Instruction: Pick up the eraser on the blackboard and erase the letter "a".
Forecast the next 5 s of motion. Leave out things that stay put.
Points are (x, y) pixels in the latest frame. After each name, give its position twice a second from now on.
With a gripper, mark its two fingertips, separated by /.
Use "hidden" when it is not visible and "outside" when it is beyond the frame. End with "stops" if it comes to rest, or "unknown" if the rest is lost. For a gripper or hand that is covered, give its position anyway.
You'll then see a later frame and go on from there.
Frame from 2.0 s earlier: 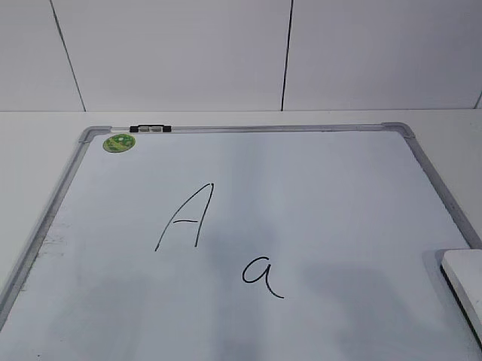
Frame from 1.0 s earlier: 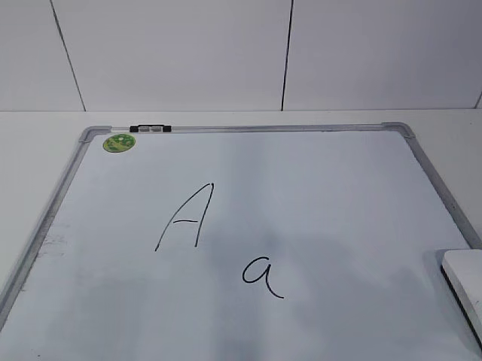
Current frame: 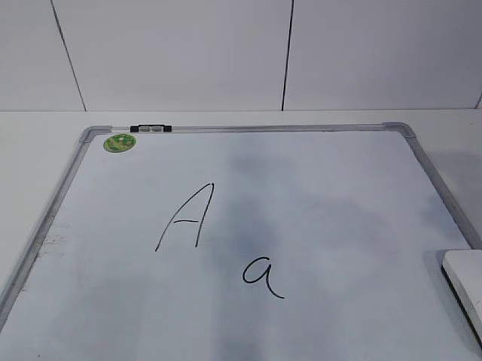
robot's right gripper: outside outside outside outside outside outside (478, 299)/outside (471, 308)/outside (473, 304)/outside (468, 305)/outside (460, 307)/outside

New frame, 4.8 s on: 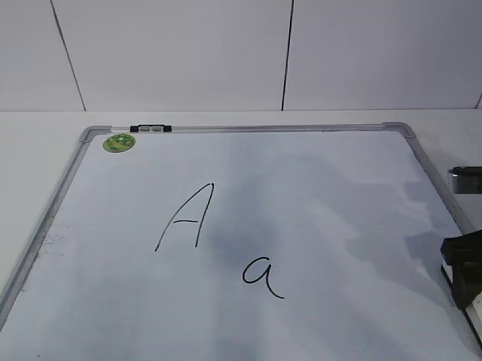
white eraser: (480, 302) (480, 302) (480, 302) (480, 299) (480, 296) (480, 266) (427, 202) (412, 196) (409, 197) (406, 197) (403, 197)
robot's right gripper: (464, 307)/outside (456, 300)/outside (459, 299)/outside (461, 297)/outside (465, 296)/outside (462, 262)/outside (390, 188)/(434, 179) (377, 185)/(420, 175) (370, 186)/(413, 177) stops

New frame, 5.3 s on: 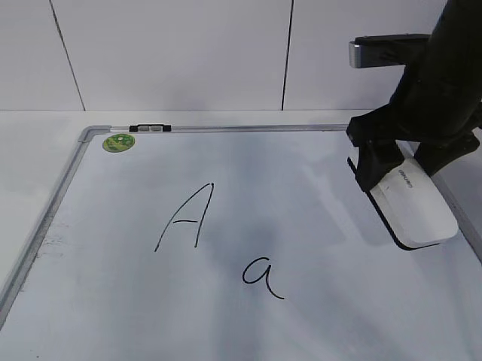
white eraser: (403, 197) (400, 198) (397, 199) (395, 200) (392, 203) (370, 224) (335, 257) (316, 267) (300, 260) (299, 268) (267, 296)
robot's left gripper: outside (11, 183)/(30, 180) (31, 201)/(48, 198) (46, 222)/(62, 219) (55, 220)/(59, 219) stops
robot's right gripper: (367, 186)/(410, 178) (361, 188)/(402, 179) (359, 189)/(401, 180) (359, 189)/(400, 180) (357, 193)/(397, 184) (343, 201)/(382, 190) (296, 268)/(330, 244) (281, 264)/(314, 241) (269, 263)/(301, 242) (267, 269)/(298, 247) (236, 302)/(267, 270)

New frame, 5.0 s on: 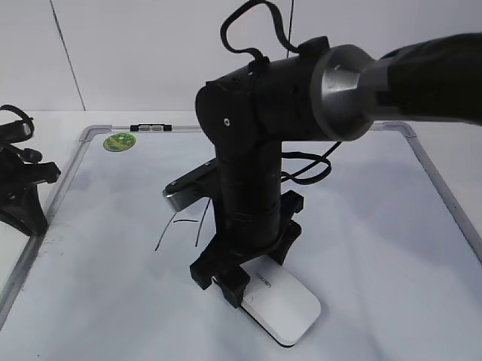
white eraser: (267, 296) (266, 299) (285, 278) (310, 227) (332, 147) (405, 77) (461, 47) (480, 128) (478, 152) (470, 188) (453, 211)
robot's right gripper: (236, 302)/(267, 270) (236, 303)/(267, 270) (262, 276)/(293, 250) (264, 231)/(297, 209) (293, 143)/(334, 124) (365, 52)/(419, 33) (470, 18)/outside outside (446, 155)/outside (438, 181)/(480, 178) (423, 205)/(463, 203)

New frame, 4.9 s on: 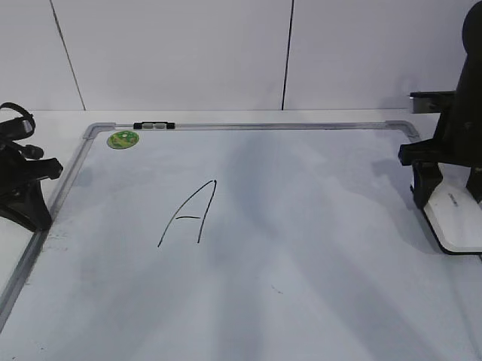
white eraser: (455, 212) (442, 203) (442, 206) (441, 208) stops
robot's left gripper: (61, 214)/(65, 214) (62, 214)/(66, 213) (62, 214)/(66, 213) (62, 214)/(66, 212) (62, 214)/(67, 212) (62, 213)/(68, 212) (52, 209)/(72, 204) (17, 128)/(40, 123) outside outside outside
robot's right gripper: (424, 205)/(464, 203) (413, 196)/(452, 194) (416, 201)/(455, 198) (412, 202)/(451, 200) (411, 200)/(456, 197) (408, 170)/(452, 167) (409, 141)/(455, 139) (447, 64)/outside outside outside outside

